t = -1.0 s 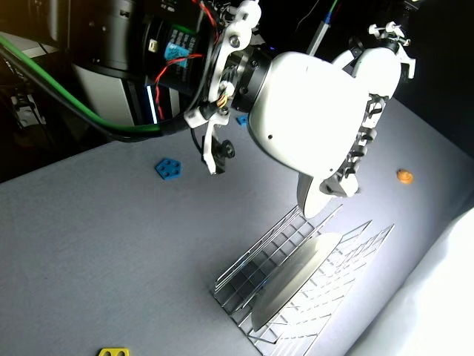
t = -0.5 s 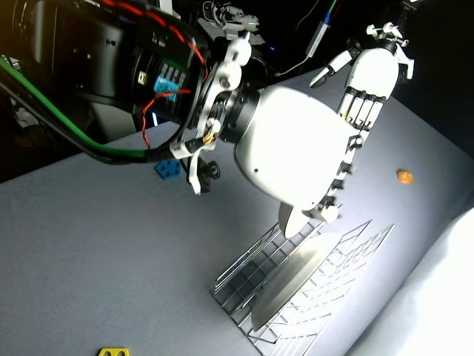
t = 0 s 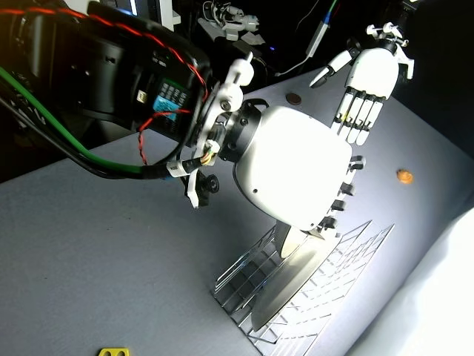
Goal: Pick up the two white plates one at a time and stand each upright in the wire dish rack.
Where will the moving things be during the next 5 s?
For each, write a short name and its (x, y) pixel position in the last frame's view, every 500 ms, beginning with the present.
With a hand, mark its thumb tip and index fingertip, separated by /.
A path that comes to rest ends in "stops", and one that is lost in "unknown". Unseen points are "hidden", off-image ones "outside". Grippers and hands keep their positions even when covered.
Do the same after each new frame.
white plate: (303, 216) (298, 224) (293, 227) (289, 230) (285, 233) stops
white plate: (294, 281) (294, 281) (295, 284) (296, 287) (297, 290) (299, 293) (300, 294) (298, 291) (289, 284) stops
left white robot hand: (292, 215)/(308, 231) (286, 223)/(301, 239) (282, 226)/(297, 242) (277, 228)/(292, 245) (274, 230)/(290, 248) (274, 227)/(300, 247) (275, 222)/(313, 247) (284, 216)/(335, 248) (291, 219)/(362, 254) (271, 231)/(364, 311) (256, 241)/(365, 355)
right white robot hand: (310, 87)/(331, 136) (310, 87)/(330, 136) (310, 87)/(330, 137) (309, 87)/(329, 137) (309, 87)/(329, 137) (309, 87)/(329, 137) (308, 87)/(328, 137) (308, 87)/(327, 136) (308, 87)/(327, 136) (299, 76)/(318, 124) (292, 68)/(310, 113)

